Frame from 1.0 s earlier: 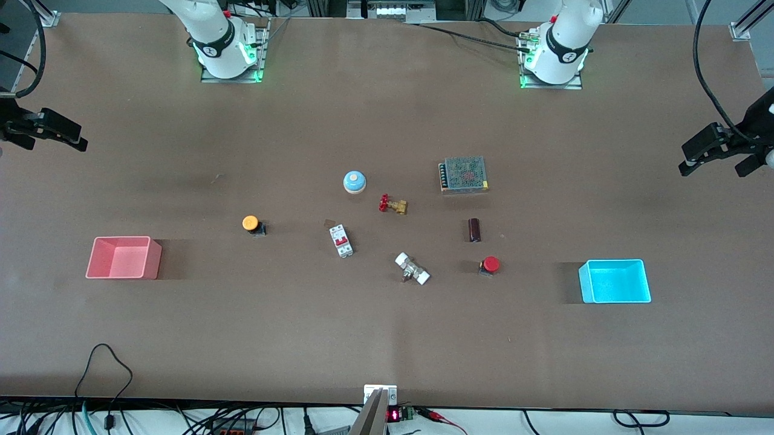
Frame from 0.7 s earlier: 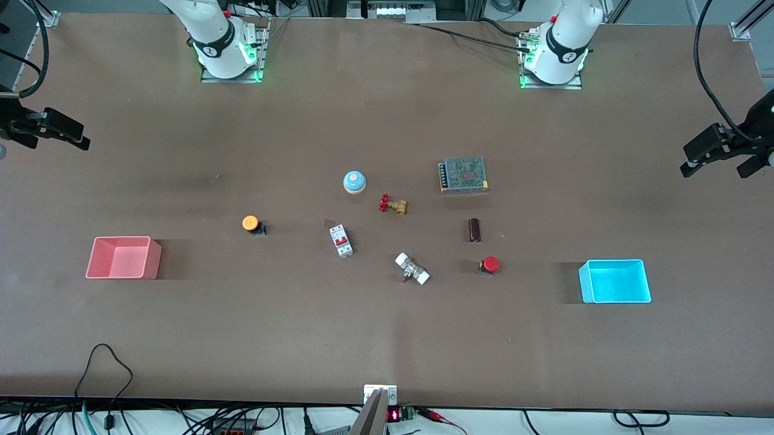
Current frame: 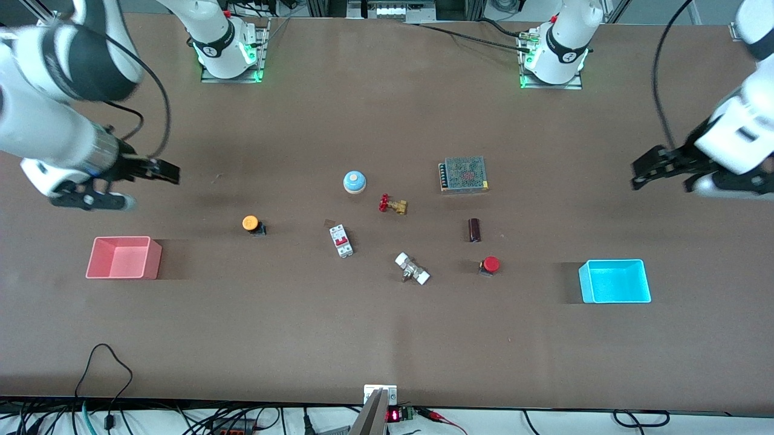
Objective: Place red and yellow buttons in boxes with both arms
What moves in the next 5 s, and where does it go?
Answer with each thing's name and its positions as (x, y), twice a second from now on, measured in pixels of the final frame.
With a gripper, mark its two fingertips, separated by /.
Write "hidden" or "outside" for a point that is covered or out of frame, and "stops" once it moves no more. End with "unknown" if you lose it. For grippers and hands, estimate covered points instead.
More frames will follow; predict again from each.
yellow push button: (254, 225) (254, 225) (254, 225) (254, 225) (254, 225) (254, 225) (254, 225) (254, 225) (239, 227) (179, 238) (119, 246)
red push button: (489, 266) (489, 266) (489, 266) (489, 266) hidden hidden hidden hidden (570, 291) (596, 284) (614, 280)
robot's left gripper: (634, 186)/(682, 188) (558, 227)/(599, 228) (510, 257)/(546, 256) (480, 261)/(514, 260) (467, 260)/(498, 259) (477, 263)/(496, 262) (482, 265)/(496, 265) (521, 284)/(536, 282) (566, 289)/(580, 288) (619, 282)/(635, 283) (604, 276)/(619, 277)
robot's right gripper: (136, 179)/(176, 182) (199, 214)/(235, 213) (218, 219)/(252, 216) (228, 223)/(261, 220) (232, 226)/(265, 222) (238, 224)/(269, 221) (240, 225)/(268, 222) (245, 226)/(264, 225) (247, 226)/(262, 226) (219, 239)/(235, 239) (117, 244)/(134, 247)

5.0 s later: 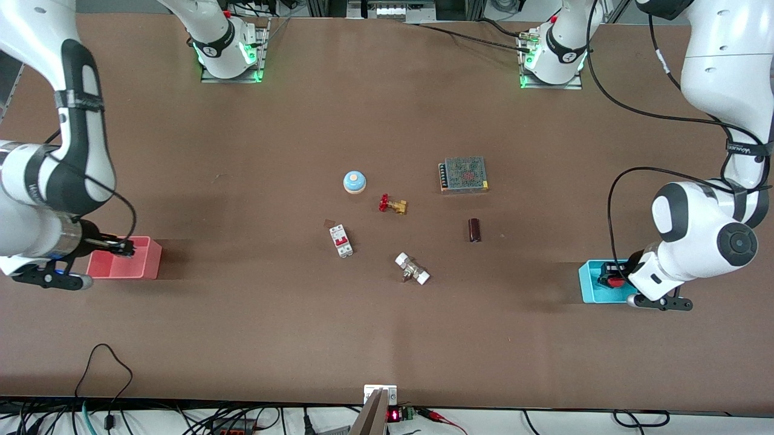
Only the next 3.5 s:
yellow push button: (114, 245) (107, 242) (113, 250) (117, 253) (120, 256) (123, 258) stops
robot's left gripper: (603, 277)/(618, 278) (601, 280)/(624, 282) (614, 281)/(652, 282) (644, 246)/(688, 246) (666, 201)/(717, 202) (671, 171)/(724, 174) stops
robot's right gripper: (112, 243)/(129, 247) (105, 239)/(121, 242) (112, 249)/(128, 251) (116, 252)/(132, 255) (118, 258)/(137, 260) (87, 260)/(122, 264) (86, 234)/(127, 232) (45, 183)/(91, 181)

